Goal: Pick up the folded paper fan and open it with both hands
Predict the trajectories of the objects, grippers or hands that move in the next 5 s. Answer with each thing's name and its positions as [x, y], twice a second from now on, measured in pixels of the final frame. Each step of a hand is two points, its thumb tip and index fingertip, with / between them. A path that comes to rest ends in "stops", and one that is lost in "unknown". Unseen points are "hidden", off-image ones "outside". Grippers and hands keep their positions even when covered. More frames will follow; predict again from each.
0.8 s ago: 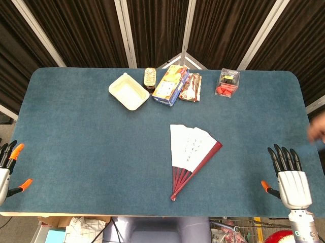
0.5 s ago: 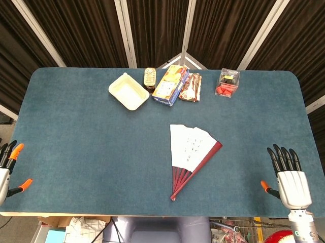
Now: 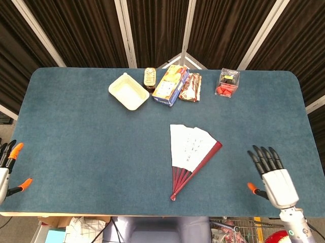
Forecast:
white paper fan with red ribs: [190, 153] [190, 153] [190, 153] [190, 153] [190, 153] [190, 156] [189, 152] [185, 146] [177, 139] [170, 132] [166, 128]
left robot hand: [32, 179]/[23, 143] [33, 179]/[25, 143] [34, 179]/[25, 143] [34, 178]/[26, 143] [34, 178]/[24, 142] [34, 177]/[24, 142] [34, 177]/[24, 142] [34, 177]/[25, 141] [39, 163]/[30, 126] [55, 141]/[50, 103] [95, 129]/[99, 101]
right robot hand: [248, 183]/[248, 151] [221, 185]/[214, 165] [206, 185]/[200, 171] [198, 184]/[193, 171] [193, 184]/[189, 171] [191, 184]/[188, 178] [187, 176]/[185, 170] [181, 159]/[182, 154] [172, 140]/[175, 137] [165, 133]/[168, 131] [162, 130]/[166, 128]

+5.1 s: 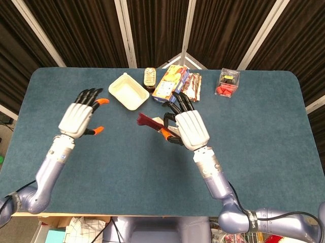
white paper fan with red ribs: [166, 128] [163, 135] [160, 139] [159, 141] [161, 134] [164, 126] [175, 114] [179, 117] [182, 123] [187, 133] [192, 143]
left robot hand: [103, 128]/[109, 101] [124, 129]/[132, 106] [141, 135]/[148, 115] [149, 141]/[152, 126] [140, 140]/[139, 134] [124, 134]/[123, 128] [113, 132]/[111, 128] [114, 137]/[111, 133] [115, 141]/[112, 138] [116, 146]/[113, 144] [118, 150]/[115, 146]
right robot hand: [162, 129]/[166, 127] [158, 131]/[162, 130] [154, 134]/[158, 132] [153, 135]/[157, 133] [163, 134]/[166, 131] [182, 132]/[185, 128] [202, 134]/[205, 129] [210, 143]/[212, 138] [213, 149]/[216, 145] [214, 155]/[217, 151] [216, 163]/[218, 159]

